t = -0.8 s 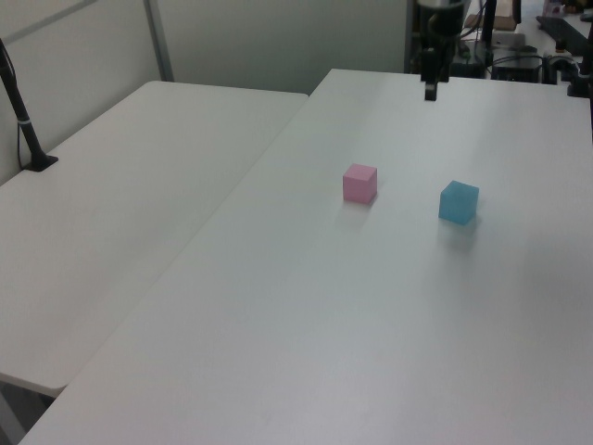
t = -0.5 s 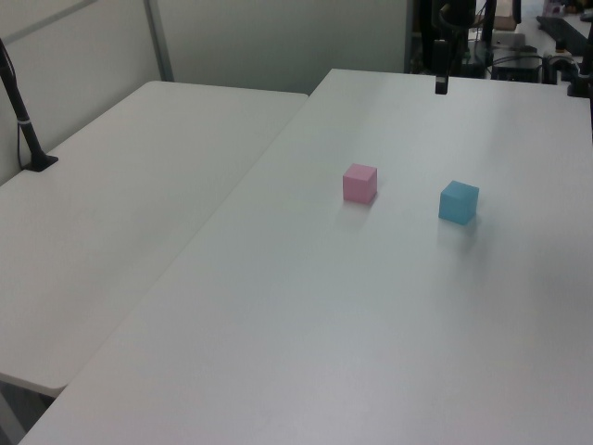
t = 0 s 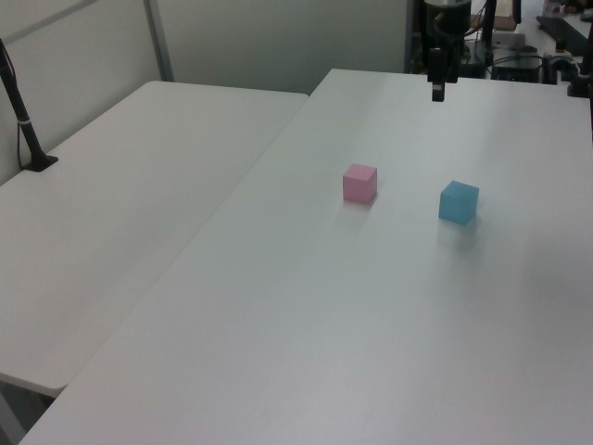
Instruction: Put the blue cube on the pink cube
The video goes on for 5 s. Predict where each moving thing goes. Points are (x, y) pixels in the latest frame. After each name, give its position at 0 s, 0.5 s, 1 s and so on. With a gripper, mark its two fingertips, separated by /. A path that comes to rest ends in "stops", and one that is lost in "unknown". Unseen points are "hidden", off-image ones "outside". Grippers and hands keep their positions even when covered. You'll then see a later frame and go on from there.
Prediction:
blue cube: (459, 202) (459, 202) (459, 202) (457, 203) (453, 194) (431, 124) (393, 139) (372, 157) (363, 159) (359, 162) (357, 162)
gripper: (450, 83)/(438, 100) (456, 119)/(446, 138) (459, 164)/(452, 188) (461, 182)/(455, 208) (456, 190)/(454, 205) (433, 112)/(429, 126) (393, 122)/(387, 136) (373, 148)/(368, 162) (365, 147)/(360, 161) (363, 149)/(356, 166) (369, 111)/(357, 134)

